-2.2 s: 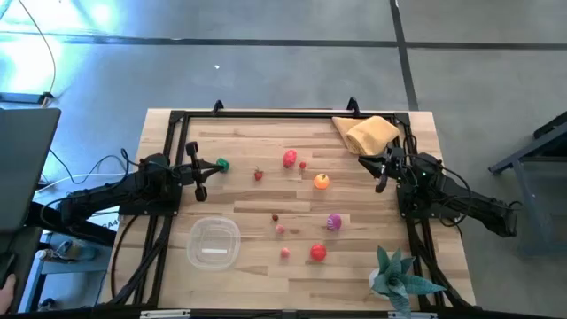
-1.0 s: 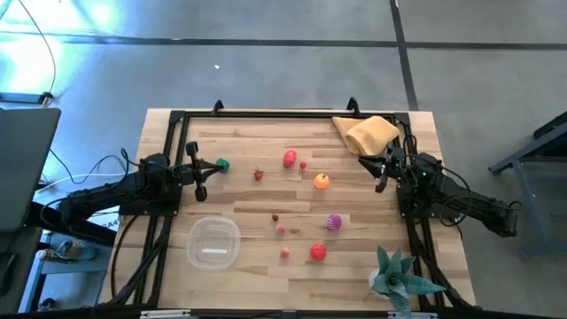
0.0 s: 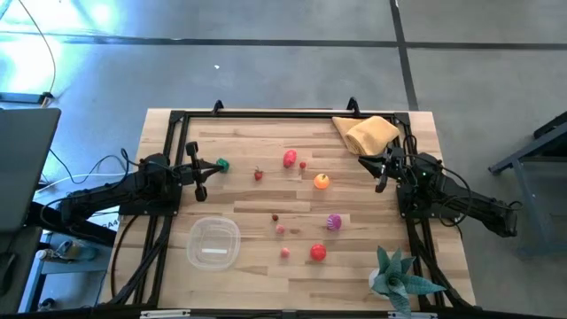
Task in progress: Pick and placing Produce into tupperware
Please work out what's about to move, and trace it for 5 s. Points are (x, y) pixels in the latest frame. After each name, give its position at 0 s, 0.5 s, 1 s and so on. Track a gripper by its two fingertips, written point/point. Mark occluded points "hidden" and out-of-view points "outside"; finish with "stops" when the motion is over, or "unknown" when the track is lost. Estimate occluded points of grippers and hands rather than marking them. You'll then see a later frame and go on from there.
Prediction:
clear plastic tupperware: (214, 243) (214, 243) (214, 243) (214, 243) (214, 243) (214, 243) (214, 243) (220, 240) (233, 228) (244, 217) (248, 216)
robot's left gripper: (225, 168)/(225, 168) (225, 168)/(225, 168) (223, 166)/(223, 166) (215, 164)/(215, 164) (217, 186)/(217, 186) (220, 207)/(220, 207) (208, 234)/(208, 234) (223, 226)/(223, 226) (247, 209)/(247, 209) (263, 202)/(263, 202) (257, 219)/(257, 219)
robot's right gripper: (358, 160)/(358, 158) (358, 160)/(358, 158) (358, 159)/(358, 158) (372, 162)/(371, 159) (357, 158)/(356, 156) (341, 176)/(341, 173) (340, 181)/(339, 179) (338, 188)/(337, 186) stops

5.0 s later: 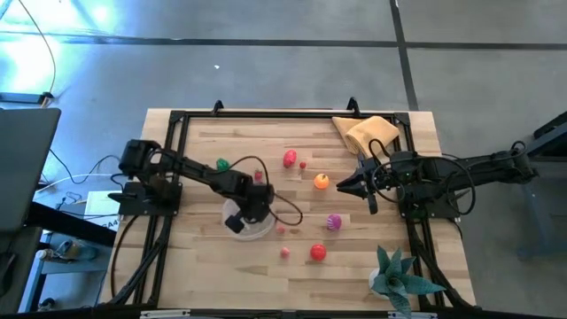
robot's left gripper: (257, 219)/(257, 219) (241, 239)/(241, 239) (230, 244)/(230, 244) (239, 226)/(239, 226) (242, 230)/(242, 230) (244, 203)/(244, 203) (234, 171)/(234, 171) (225, 176)/(225, 176) stops
robot's right gripper: (337, 189)/(337, 186) (337, 189)/(337, 187) (337, 190)/(337, 187) (337, 190)/(337, 187) (337, 190)/(337, 188) (337, 190)/(337, 187) (337, 189)/(337, 186) (336, 181)/(336, 178) (336, 157)/(338, 154) (321, 159)/(326, 157) (315, 164)/(319, 161)

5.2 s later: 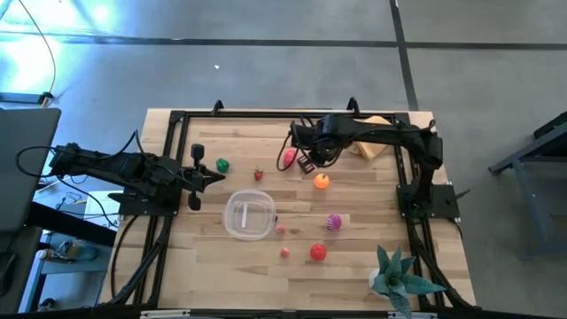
robot's left gripper: (225, 177)/(225, 177) (217, 182)/(217, 182) (193, 200)/(193, 200) (208, 183)/(208, 183) stops
robot's right gripper: (320, 161)/(325, 158) (321, 159)/(325, 156) (326, 161)/(330, 157) (327, 156)/(332, 152) (322, 156)/(327, 153) (320, 161)/(326, 160) (326, 158)/(331, 157) (321, 169)/(327, 169) (319, 176)/(324, 176) (317, 177)/(329, 176) (316, 177)/(329, 176)

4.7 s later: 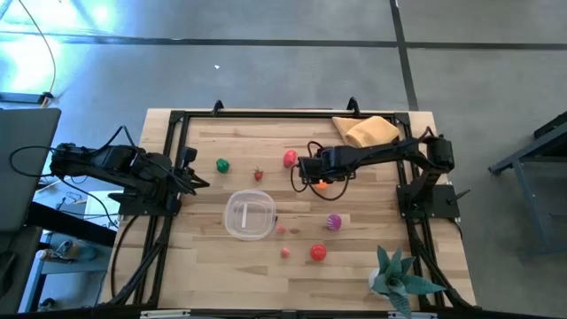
orange toy fruit: (322, 182) (322, 182) hidden hidden hidden hidden hidden hidden (297, 180) (280, 190) hidden
robot's right gripper: (318, 177)/(330, 176) (316, 178)/(329, 177) (315, 180)/(327, 178) (313, 181)/(330, 178) (312, 183)/(329, 179) (312, 183)/(329, 181) (314, 183)/(327, 182) (313, 180)/(325, 178) (296, 183)/(306, 174) (270, 203)/(274, 189) (262, 201)/(264, 188)

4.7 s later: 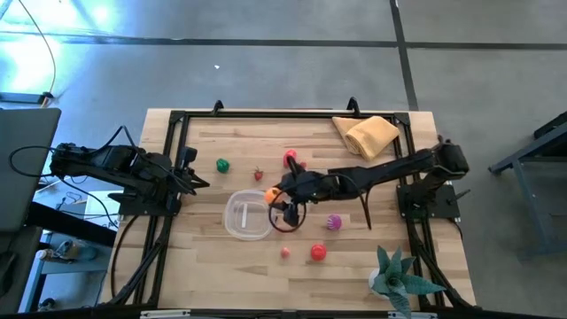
orange toy fruit: (273, 196) hidden hidden hidden hidden hidden hidden (256, 206) stops
robot's right gripper: (270, 203)/(273, 189) (254, 208)/(255, 194) (254, 218)/(254, 205) (256, 213)/(256, 200) (255, 214)/(256, 199) (254, 214)/(254, 198) (281, 219)/(284, 202) (309, 246)/(317, 230) (311, 257)/(321, 243) (312, 262)/(322, 248) (310, 262)/(319, 248)

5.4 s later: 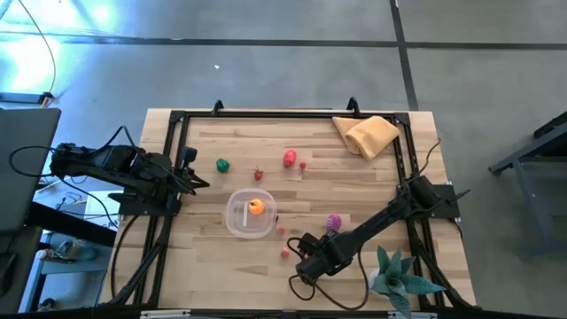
robot's right gripper: (310, 265)/(319, 251) (310, 266)/(319, 252) (311, 266)/(319, 252) (311, 267)/(319, 254) (310, 264)/(318, 252) (310, 257)/(317, 244) (287, 229)/(293, 215) (265, 217)/(268, 203) (255, 222)/(257, 208) (257, 225)/(258, 211) (260, 225)/(261, 211)

